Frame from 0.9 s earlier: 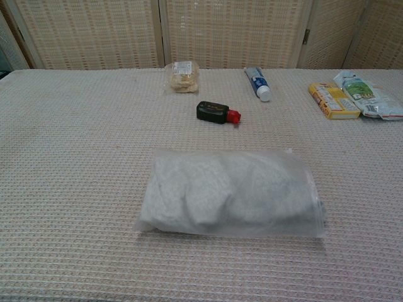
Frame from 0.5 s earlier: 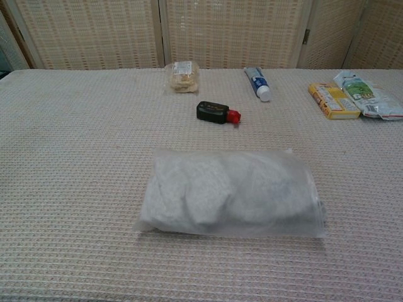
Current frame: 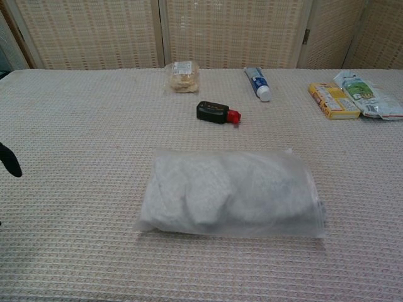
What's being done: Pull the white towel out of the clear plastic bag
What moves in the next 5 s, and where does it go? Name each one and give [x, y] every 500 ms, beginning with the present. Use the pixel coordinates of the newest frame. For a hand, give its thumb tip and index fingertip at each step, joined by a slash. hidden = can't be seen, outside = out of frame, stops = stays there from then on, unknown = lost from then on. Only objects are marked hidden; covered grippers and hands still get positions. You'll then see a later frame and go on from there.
clear plastic bag: [232, 193] [232, 193] [232, 193] [232, 193] [232, 193] [233, 194] [233, 193] [233, 190] [233, 187] [232, 186] [229, 184]
light grey-white cloth: [232, 193] [232, 193] [232, 193] [232, 193] [232, 193] [233, 194] [233, 193] [233, 190] [233, 187] [232, 186] [232, 184]
left robot hand: [0, 223]/[19, 175] [80, 248]/[91, 213] [121, 242]/[130, 213] [140, 235]/[148, 208] [150, 226]/[154, 214] [153, 225]/[154, 219] [152, 222]/[153, 216] [152, 214]/[153, 208] [152, 207]/[152, 201] [151, 202]/[151, 197] [145, 193]/[145, 188]
right robot hand: outside outside outside outside outside outside outside [340, 210]/[335, 192] [322, 209]/[317, 191] [312, 215]/[308, 197] [315, 201]/[314, 192]

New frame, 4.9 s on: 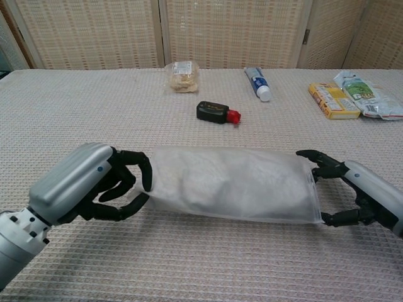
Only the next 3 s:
clear plastic bag: [231, 184] [223, 184] [184, 173] [144, 163] [144, 160] stops
light grey-white cloth: [232, 184] [235, 184] [268, 179] [316, 178] [319, 181] [321, 184] [321, 184]
left robot hand: [147, 196]/[147, 190] [136, 184]/[137, 179] [98, 165]/[97, 160] [60, 148]/[59, 144] [52, 172]/[63, 128] [46, 190]/[67, 116] outside
right robot hand: [309, 205]/[306, 196] [342, 185]/[344, 179] [402, 151]/[402, 144] outside outside outside outside

